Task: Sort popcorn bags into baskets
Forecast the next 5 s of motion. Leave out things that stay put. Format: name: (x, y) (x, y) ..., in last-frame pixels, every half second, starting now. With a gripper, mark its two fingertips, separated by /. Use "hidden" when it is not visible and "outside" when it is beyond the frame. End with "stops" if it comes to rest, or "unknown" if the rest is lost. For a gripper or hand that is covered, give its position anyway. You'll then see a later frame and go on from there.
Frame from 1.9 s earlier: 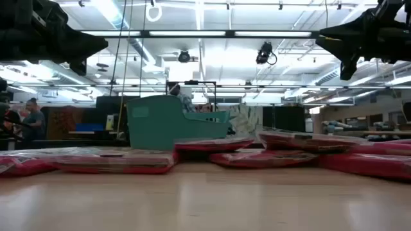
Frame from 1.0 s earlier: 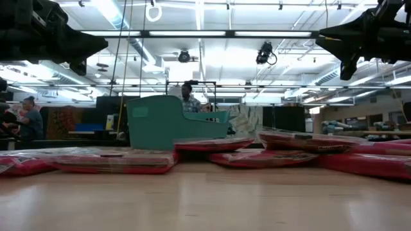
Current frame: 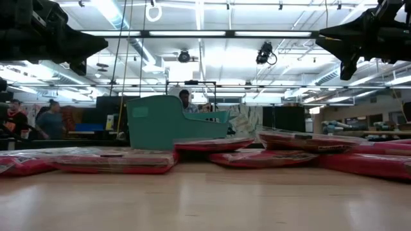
robot's left gripper: (106, 44)/(105, 42) (106, 44)/(105, 42) (106, 44)/(105, 42) (106, 44)/(105, 42) (107, 41)/(106, 39) (101, 11)/(100, 9) (108, 3)/outside (121, 60)/(119, 58) (123, 89)/(117, 85) (150, 116)/(141, 117) (196, 117)/(191, 125)

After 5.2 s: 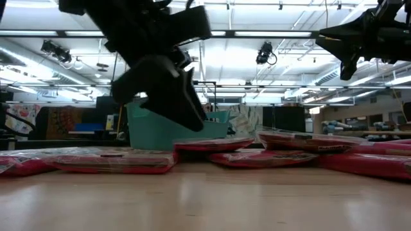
red popcorn bag: (214, 145) (212, 145) (203, 142) (200, 119) (203, 95) (203, 79) (192, 96) (186, 103) hidden hidden hidden
robot's left gripper: (207, 119)/(206, 129) (203, 138)/(202, 154) (189, 155)/(189, 156) (191, 86)/(191, 86) (208, 44)/(208, 44) (194, 62)/(194, 62) (187, 74)/(187, 74) (181, 79)/(180, 80) (192, 63)/(188, 68) (204, 63)/(199, 62) (196, 93)/(184, 97)

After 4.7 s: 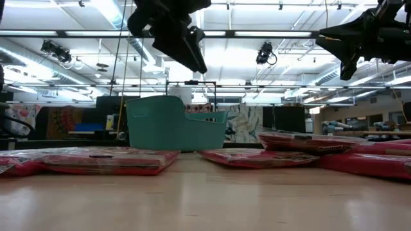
red popcorn bag: (310, 142) (310, 142) (310, 142) (311, 142) (296, 133) (271, 119) (245, 106) (223, 95) (212, 83) (205, 92) (197, 101)
red popcorn bag: (258, 158) (258, 158) (258, 158) (258, 158) (257, 158) (255, 158) (252, 158) (247, 158) stops
robot's left gripper: (205, 72)/(199, 72) (202, 104)/(187, 112) (264, 110)/(256, 125) (277, 125)/(268, 144) (274, 137)/(273, 139) (251, 83)/(251, 83) (225, 60)/(225, 60) (217, 46)/(217, 46) (208, 43)/(208, 43) (202, 55)/(202, 55) (196, 68)/(196, 68)

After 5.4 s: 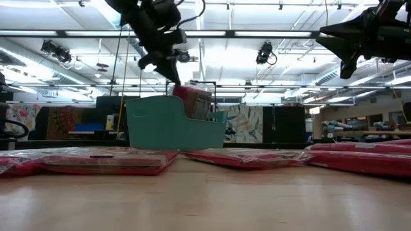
red popcorn bag: (247, 158) (247, 158) (247, 158) (247, 158) (247, 158) (247, 158) (248, 158) (243, 136) (237, 109) (216, 86) (197, 98)
robot's left gripper: (179, 86)/(179, 86) (164, 91)/(162, 93) (179, 72)/(173, 71) (173, 51)/(166, 45) (188, 101)/(181, 104) (214, 137)/(206, 148) (228, 145)/(212, 167) (213, 165)/(206, 172) (217, 126)/(217, 126) (219, 60)/(219, 60) (178, 86)/(178, 86)

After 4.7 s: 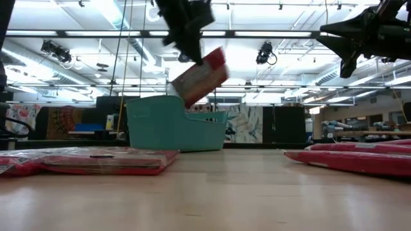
red popcorn bag: (198, 79) (196, 110) hidden hidden hidden hidden hidden hidden hidden hidden hidden
red popcorn bag: (108, 161) (108, 161) (108, 161) (108, 161) (108, 161) (108, 161) (108, 161) (108, 161) (109, 161) (111, 160) (113, 145)
robot's left gripper: (200, 66)/(200, 66) (181, 87)/(183, 86) (206, 74)/(209, 70) (213, 72)/(207, 68) (173, 87)/(159, 89) (116, 77)/(96, 75) (114, 119)/(99, 125) (122, 144)/(108, 164) (111, 158)/(95, 181) (103, 181)/(95, 193) (101, 142)/(101, 142)

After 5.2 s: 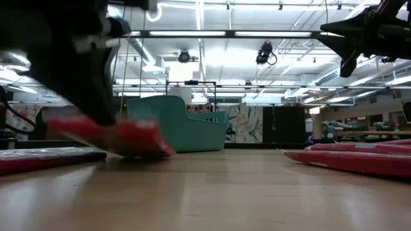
red popcorn bag: (113, 137) (128, 115) (143, 97) (175, 79) (212, 71) (219, 76) (209, 79) (199, 82) (191, 95) (183, 108) hidden
robot's left gripper: (108, 126)/(108, 126) (122, 87)/(122, 87) (143, 45)/(143, 45) (172, 25)/(172, 25) (211, 23)/(211, 23) (222, 33)/(222, 33) (210, 31)/(210, 31) (199, 56)/(199, 56) (194, 82)/(194, 82) (179, 89)/(178, 89) (193, 82)/(187, 80)

